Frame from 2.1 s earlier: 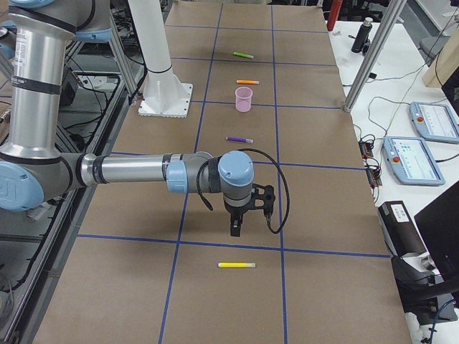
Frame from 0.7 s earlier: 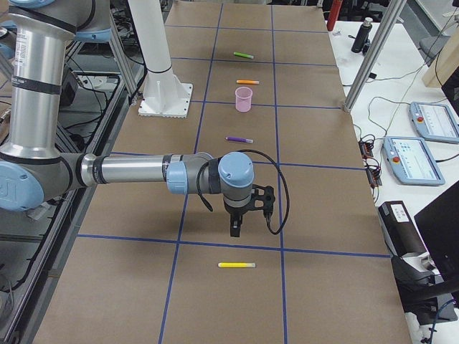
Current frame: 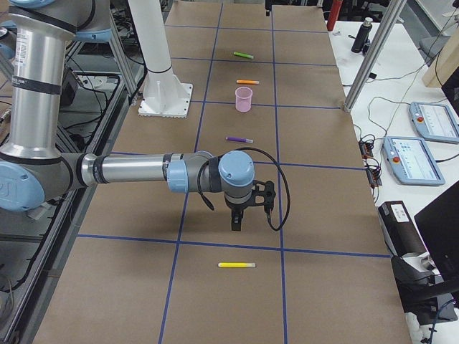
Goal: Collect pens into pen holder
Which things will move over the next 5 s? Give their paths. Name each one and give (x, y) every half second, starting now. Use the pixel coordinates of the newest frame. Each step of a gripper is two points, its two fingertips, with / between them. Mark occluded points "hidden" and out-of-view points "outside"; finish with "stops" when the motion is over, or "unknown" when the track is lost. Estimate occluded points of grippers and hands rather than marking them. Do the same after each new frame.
robot's left gripper: (268, 14)/(266, 19) (261, 29)/(258, 35) (256, 43)/(252, 49) (255, 49)/(251, 55) (254, 52)/(249, 58) (253, 53)/(248, 59) (252, 53)/(247, 59) (251, 55)/(247, 59) stops

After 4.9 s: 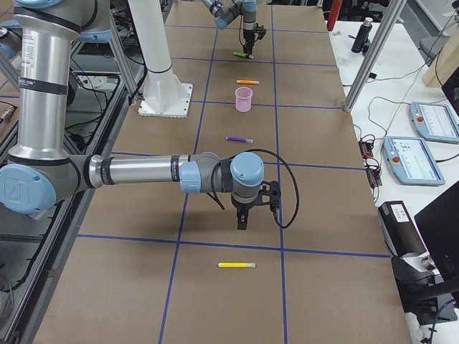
green pen: (243, 55) (243, 55) (243, 54) (242, 53) (243, 51) (253, 42) (262, 34) (271, 29) stops
robot's left gripper: (250, 56)/(247, 60) (249, 57)/(246, 60) (248, 57)/(246, 60) (248, 58)/(247, 59) (246, 55)/(245, 56) (256, 43)/(255, 44) (268, 35)/(267, 36) (277, 29)/(277, 30) (280, 29)/(279, 30) (279, 31)/(279, 31) (278, 33)/(278, 34)
robot's right gripper: (242, 199)/(241, 224) (242, 199)/(242, 223) (243, 199)/(242, 223) (242, 199)/(242, 223) (251, 192)/(251, 216) (250, 205)/(250, 229) (252, 233)/(252, 258) (248, 247)/(247, 272) (247, 256)/(245, 281) (245, 254)/(243, 278) (244, 257)/(242, 277)

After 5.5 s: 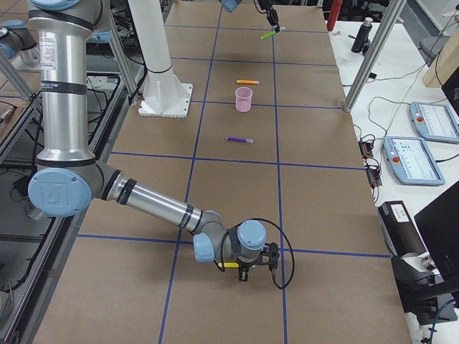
green pen: (273, 33) (273, 33) (273, 34) (273, 36) (273, 38) (266, 50) (262, 62) (259, 72) (255, 83) (252, 88) (248, 94)
yellow pen: (237, 265) (237, 265) (238, 264) (239, 262) (241, 261) (247, 250) (252, 241) (255, 234) (259, 227) (266, 216) (274, 205)
robot's left gripper: (278, 33)/(278, 34) (278, 33)/(278, 34) (278, 33)/(278, 34) (278, 34)/(278, 35) (279, 37)/(278, 37) (273, 49)/(272, 50) (264, 65)/(263, 66) (262, 76)/(262, 77) (260, 82)/(259, 83) (254, 87)/(253, 88) (253, 87)/(251, 89)
robot's right gripper: (243, 259)/(242, 276) (243, 259)/(242, 274) (242, 261)/(241, 273) (241, 264)/(241, 271) (244, 261)/(244, 266) (252, 248)/(252, 252) (260, 235)/(260, 239) (263, 227)/(263, 231) (264, 226)/(264, 230) (264, 226)/(264, 230) (269, 222)/(269, 226)

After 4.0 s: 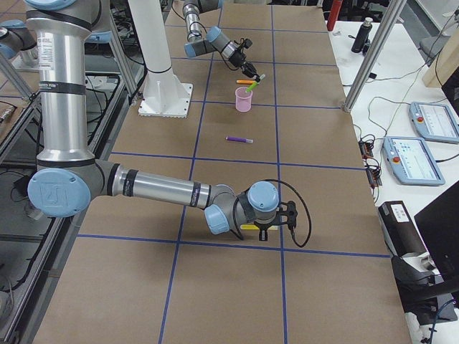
green pen: (255, 83) (251, 89) (247, 94) (243, 99) (243, 100) (243, 100) hidden hidden hidden hidden hidden
yellow pen: (259, 227) (266, 216) (274, 204) (281, 193) (286, 170) (290, 146) (290, 133) (289, 125) (288, 124) (284, 121) (281, 117)
robot's left gripper: (260, 82)/(259, 83) (253, 87)/(253, 88) (253, 87)/(251, 89) (255, 78)/(251, 82) (257, 73)/(255, 79) (255, 72)/(253, 80) (254, 75)/(253, 84) (255, 77)/(253, 86) (254, 79)/(252, 87) stops
robot's right gripper: (264, 226)/(264, 230) (264, 226)/(264, 230) (269, 221)/(269, 225) (285, 193)/(286, 197) (296, 160)/(297, 165) (296, 140)/(297, 144) (294, 129)/(296, 132) (292, 122)/(294, 126) (291, 121)/(293, 124) (289, 120)/(291, 124) (285, 114)/(286, 118)

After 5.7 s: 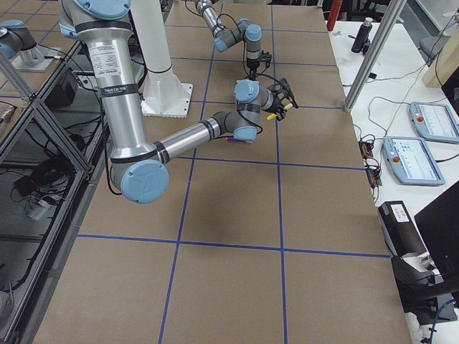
yellow pen: (280, 112) (280, 110) (280, 106) (280, 100) (279, 94) (269, 86) (259, 78) (253, 79) (250, 86) (246, 94) hidden
orange pen: (247, 82) hidden hidden hidden (257, 68) (263, 60) (269, 51) (272, 47) (273, 45) (275, 40) (277, 39)
robot's left gripper: (253, 82)/(252, 88) (253, 83)/(252, 87) (253, 85)/(252, 87) (255, 81)/(255, 83) (262, 71)/(262, 72) (270, 61)/(270, 62) (275, 53)/(275, 54) (277, 48)/(277, 49) (278, 47)/(278, 48) (281, 42)/(281, 43) (288, 33)/(288, 35)
robot's right gripper: (284, 108)/(285, 112) (284, 105)/(286, 108) (285, 104)/(286, 107) (285, 99)/(287, 102) (284, 90)/(286, 93) (273, 74)/(274, 77) (259, 70)/(261, 73) (255, 77)/(257, 80) (253, 83)/(255, 86) (249, 77)/(254, 86) (252, 70)/(259, 84)

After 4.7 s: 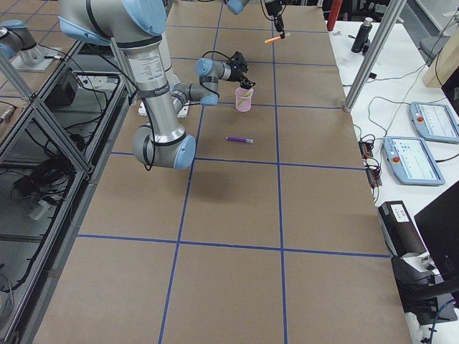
orange pen: (277, 38) (278, 39) (279, 40) (280, 41) (275, 45) (270, 49) (267, 52) (265, 54) (263, 56) (260, 57) (258, 59)
robot's left gripper: (283, 39)/(283, 40) (292, 29)/(292, 30) (290, 32)/(290, 33) (284, 39)/(284, 40) (280, 44)/(280, 45) (275, 47)/(274, 48) (273, 50)/(272, 51) (272, 51)/(271, 52) (268, 55)/(267, 56) (266, 56)/(266, 57) (263, 58)/(262, 59)
robot's right gripper: (248, 72)/(255, 84) (259, 72)/(264, 87) (270, 92)/(270, 107) (266, 110)/(263, 123) (261, 125)/(259, 137) (257, 129)/(255, 142) (251, 132)/(248, 145) (247, 137)/(245, 145) (246, 138)/(244, 145) (245, 142)/(244, 145) (245, 137)/(245, 140)

